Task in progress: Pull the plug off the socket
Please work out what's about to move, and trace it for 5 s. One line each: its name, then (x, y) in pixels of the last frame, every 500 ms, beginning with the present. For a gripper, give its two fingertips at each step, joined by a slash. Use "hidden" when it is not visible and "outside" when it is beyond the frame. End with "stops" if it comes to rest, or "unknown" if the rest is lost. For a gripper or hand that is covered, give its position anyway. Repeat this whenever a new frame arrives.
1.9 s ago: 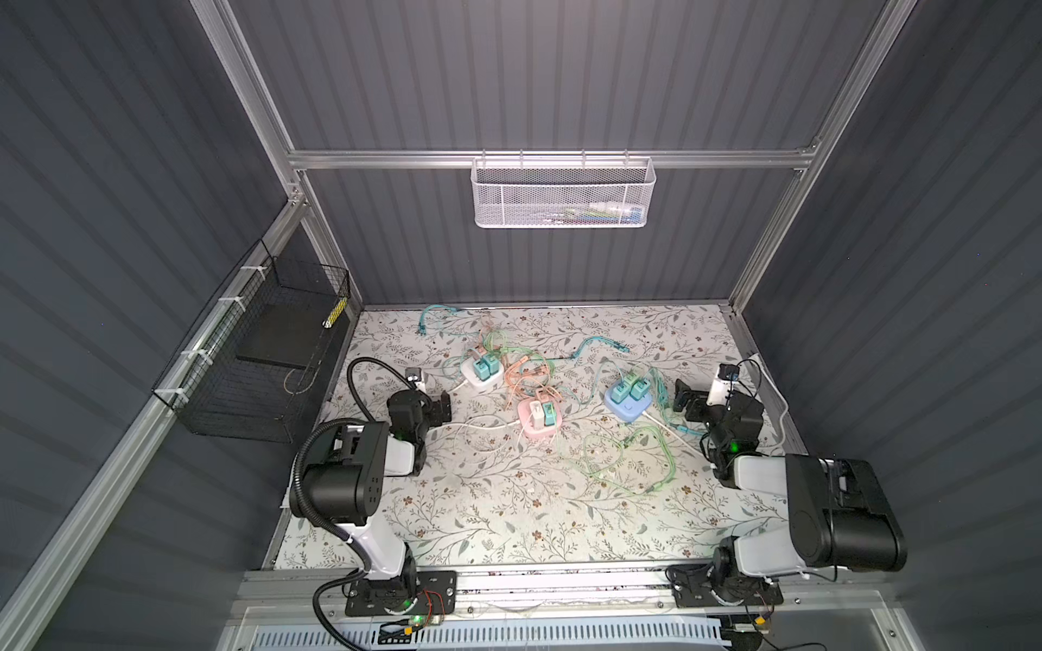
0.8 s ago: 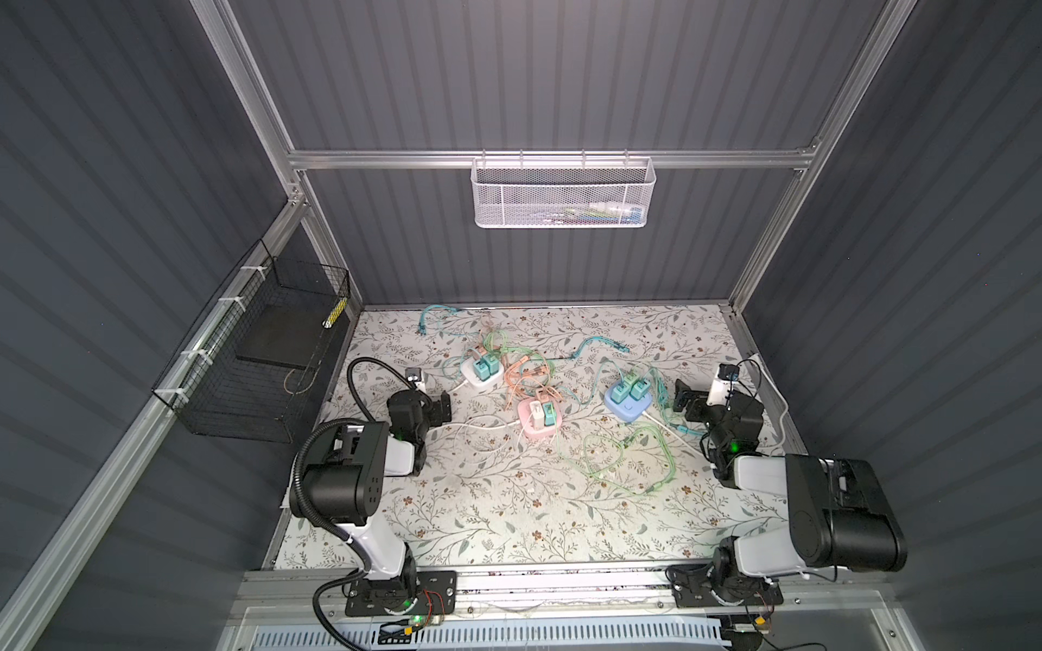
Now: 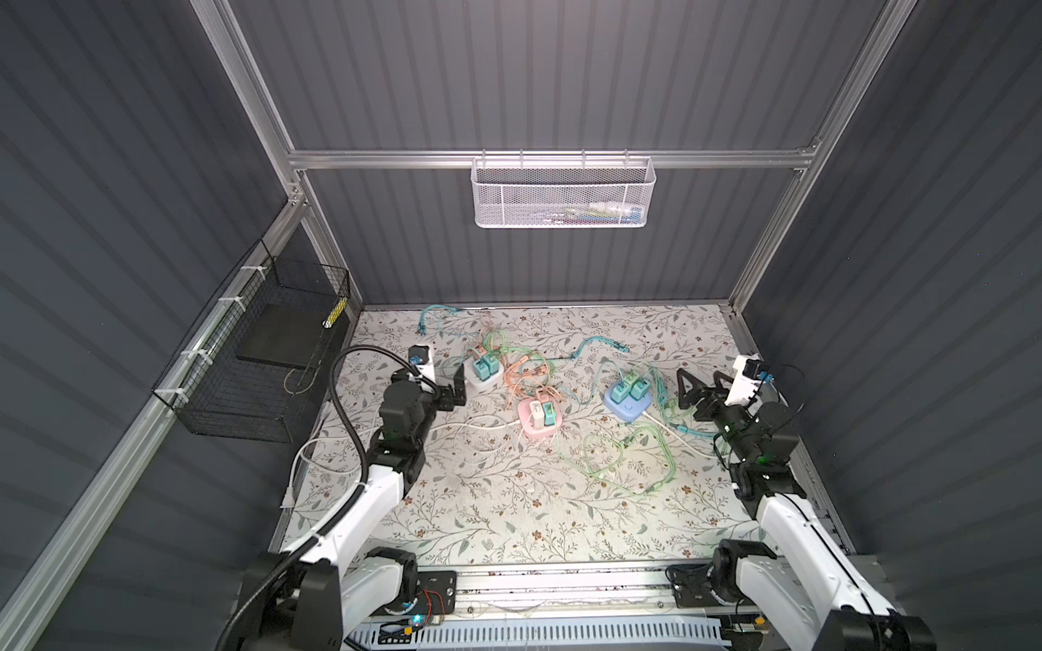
pink power socket: (539, 418) (539, 418) (539, 418) (539, 418) (539, 418) (542, 420) (555, 428) (563, 436) stops
white plug: (537, 415) (537, 415) (537, 415) (537, 415) (537, 415) (539, 415) (552, 423) (562, 428) stops
teal plug: (549, 415) (549, 415) (549, 415) (549, 415) (549, 415) (550, 415) (562, 422) (573, 426) stops
left gripper: (461, 365)/(430, 365) (523, 422)/(493, 409) (539, 436)/(516, 422) (536, 420)/(516, 407) (543, 422)/(527, 407) (552, 423)/(536, 407) (562, 430)/(547, 413) (573, 438)/(558, 420) (570, 442)/(556, 423) stops
right gripper: (681, 371)/(711, 373) (591, 418)/(619, 409) (557, 418)/(573, 410) (557, 422)/(571, 412) (562, 423)/(575, 412) (571, 422)/(583, 409) stops

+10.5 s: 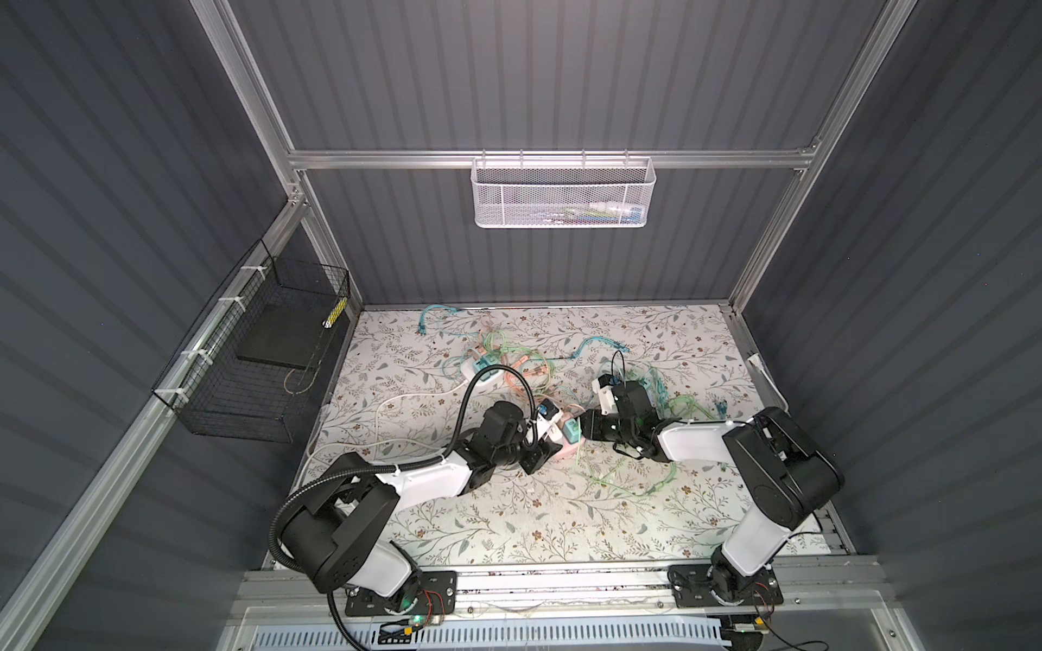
left gripper: (560, 446)/(547, 430) (547, 445)/(534, 430) (532, 444)/(520, 432) (523, 448)/(511, 437) (521, 450)/(508, 440) (524, 451)/(507, 444) (526, 455)/(506, 447) (529, 458)/(507, 448) (534, 460)/(507, 448) stops
right gripper: (580, 433)/(584, 413) (580, 433)/(586, 416) (581, 436)/(590, 421) (588, 437)/(598, 425) (592, 436)/(603, 426) (593, 435)/(605, 426) (594, 433)/(608, 426) (592, 433)/(607, 427) (590, 434)/(606, 428) stops

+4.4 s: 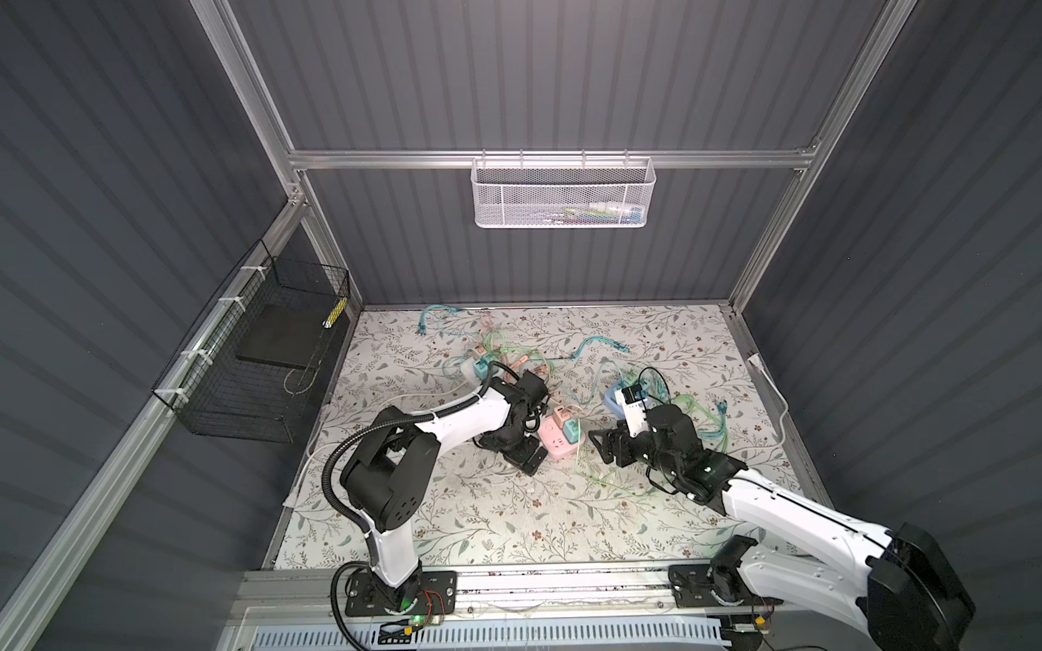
left gripper: (537, 462)/(508, 448) (535, 465)/(507, 449) (535, 461)/(507, 446) (537, 453)/(511, 439) (541, 443)/(519, 429) (548, 433)/(529, 420) (551, 431)/(535, 417) stops
right gripper: (588, 435)/(604, 428) (584, 437)/(599, 429) (582, 439)/(597, 430) (579, 438)/(594, 430) (578, 437)/(593, 429) (576, 436)/(591, 427) (567, 436)/(582, 425) stops

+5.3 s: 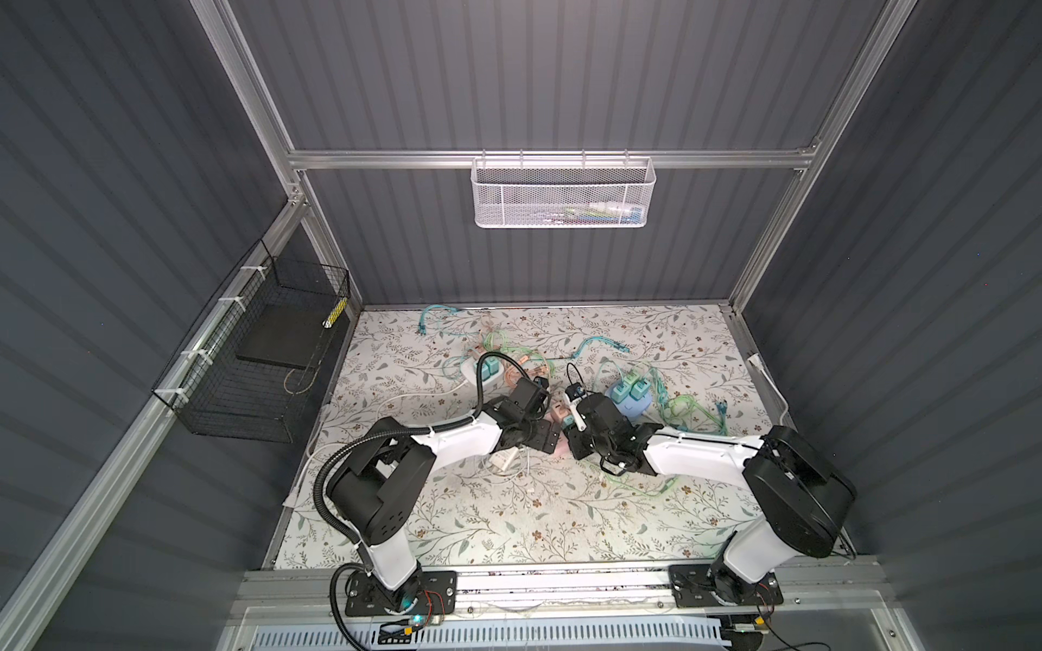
teal plug: (570, 426) (575, 426) (580, 423) (584, 425) (590, 434) (596, 443) (600, 452) (600, 454) (601, 454) (601, 454) hidden
right gripper: (562, 431)/(576, 422) (567, 432)/(582, 421) (573, 430)/(588, 420) (578, 431)/(593, 422) (583, 440)/(598, 430) (588, 449)/(603, 438) (592, 457)/(607, 445) (594, 458)/(609, 446) (601, 456)/(614, 442) (608, 441)/(623, 431) (592, 440)/(609, 429)

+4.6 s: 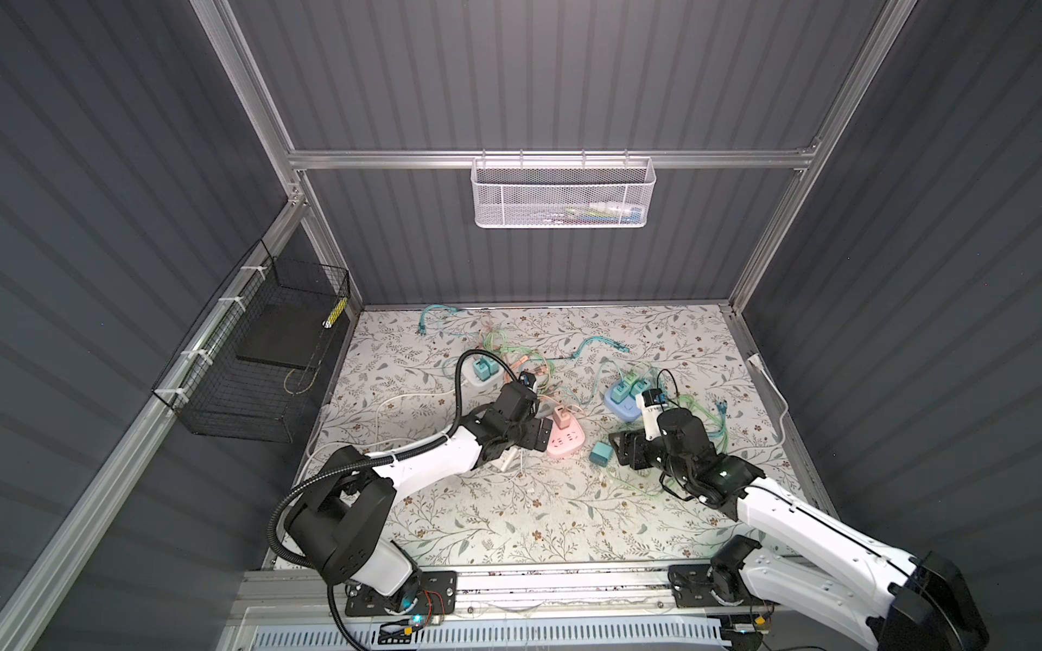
right gripper: (609, 438)/(625, 428) (588, 440)/(605, 429) (568, 443)/(584, 429) (555, 440)/(571, 427) (554, 430)/(569, 419) stops

